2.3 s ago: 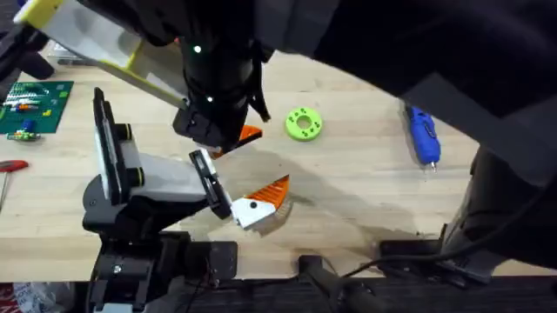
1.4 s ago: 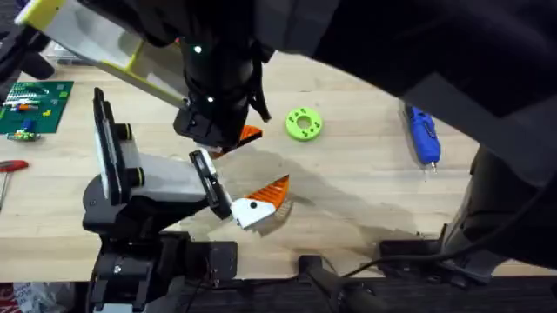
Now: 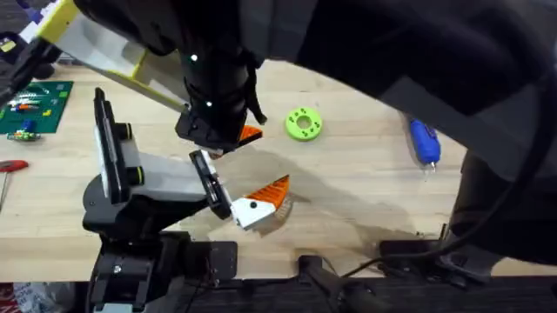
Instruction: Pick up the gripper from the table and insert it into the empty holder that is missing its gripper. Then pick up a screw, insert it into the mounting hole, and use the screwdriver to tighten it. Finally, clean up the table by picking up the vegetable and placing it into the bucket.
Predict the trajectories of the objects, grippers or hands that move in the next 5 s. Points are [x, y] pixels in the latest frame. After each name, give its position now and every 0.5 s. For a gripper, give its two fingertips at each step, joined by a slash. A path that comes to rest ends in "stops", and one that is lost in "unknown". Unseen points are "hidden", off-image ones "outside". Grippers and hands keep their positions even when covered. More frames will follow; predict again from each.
small black screw: hidden hidden hidden hidden hidden [219, 136] [219, 136] [225, 147] [230, 158] stops
robot's left gripper: [263, 137]/[288, 178] [263, 137]/[288, 178] [263, 137]/[288, 178] [263, 137]/[288, 177] [263, 137]/[288, 177] [263, 137]/[288, 177] [263, 137]/[288, 177] [263, 137]/[288, 177] [275, 156]/[275, 156] stops
robot's right gripper: [220, 139]/[220, 139] [220, 139]/[220, 139] [220, 139]/[220, 139] [216, 154]/[230, 111] [215, 153]/[233, 102] [196, 139]/[219, 83] [232, 105]/[260, 50] [233, 128]/[258, 77] [249, 133]/[277, 90] [345, 116]/[386, 85] [418, 79]/[473, 69]

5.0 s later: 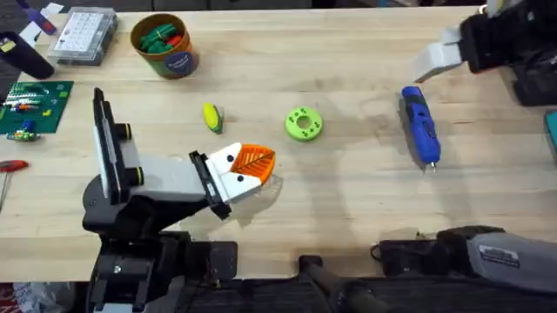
blue electric screwdriver: [421, 126] [421, 126] [421, 126] [421, 126] [421, 126] [420, 125] [417, 110] [410, 34] [376, 5] [325, 8] [274, 11]
robot's right gripper: [418, 79]/[473, 69] [433, 81]/[482, 84] [415, 92]/[457, 94] [398, 110]/[435, 111] [394, 115]/[426, 114] [413, 114]/[413, 114] [413, 107]/[413, 107] outside outside outside outside

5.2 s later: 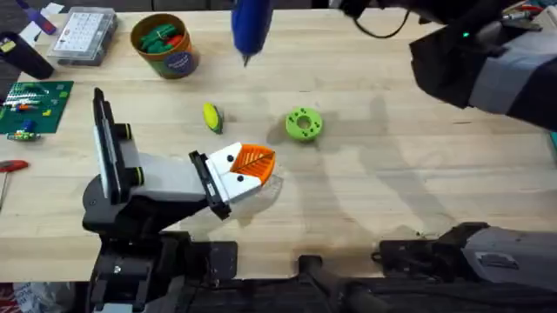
blue electric screwdriver: [253, 12] [215, 37] [213, 54] [221, 64] [215, 70] [209, 76] [207, 80] stops
robot's right gripper: outside outside [175, 17]/[175, 17] [194, 53]/[194, 53] [180, 75]/[180, 75] [179, 79]/[179, 79] [179, 83]/[179, 83] stops

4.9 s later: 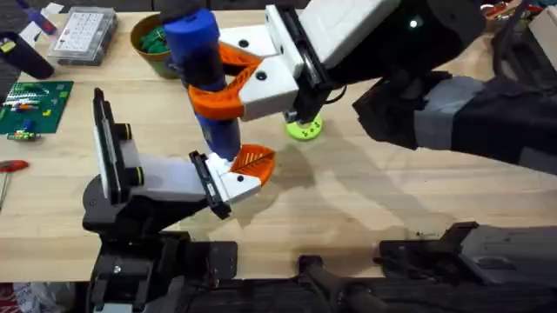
blue electric screwdriver: [205, 83] [205, 83] [194, 69] [198, 40] [258, 26] [345, 23] [377, 35] [374, 57] [370, 78] [369, 87] [369, 87]
small black screw: [230, 158] [230, 158] [230, 158] [230, 158] [228, 156] [225, 153] [219, 146] [210, 138] [202, 129] [159, 103] hidden
robot's left gripper: [275, 156]/[275, 156] [275, 156]/[275, 156] [275, 156]/[275, 156] [275, 156]/[275, 156] [275, 156]/[275, 156] [272, 152]/[272, 152] [265, 142]/[265, 142] [264, 141]/[264, 141] [248, 122]/[280, 157] [205, 99]/[250, 117] [184, 81]/[231, 81]
robot's right gripper: [180, 86]/[180, 86] [180, 85]/[180, 85] [180, 85]/[180, 85] outside [236, 14]/[236, 14] [337, 7]/[337, 7] [358, 60]/[358, 60] [354, 93]/[353, 89] [355, 78]/[361, 39] [365, 42]/outside [366, 57]/[409, 18]

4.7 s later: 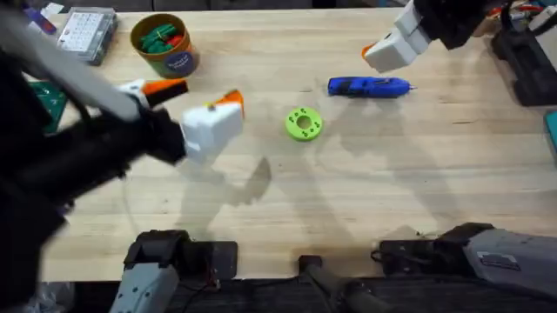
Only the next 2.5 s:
robot's left gripper: [189, 88]/[237, 97] [184, 81]/[231, 81] stops
robot's right gripper: [369, 53]/[409, 6] [366, 57]/[409, 18] stops

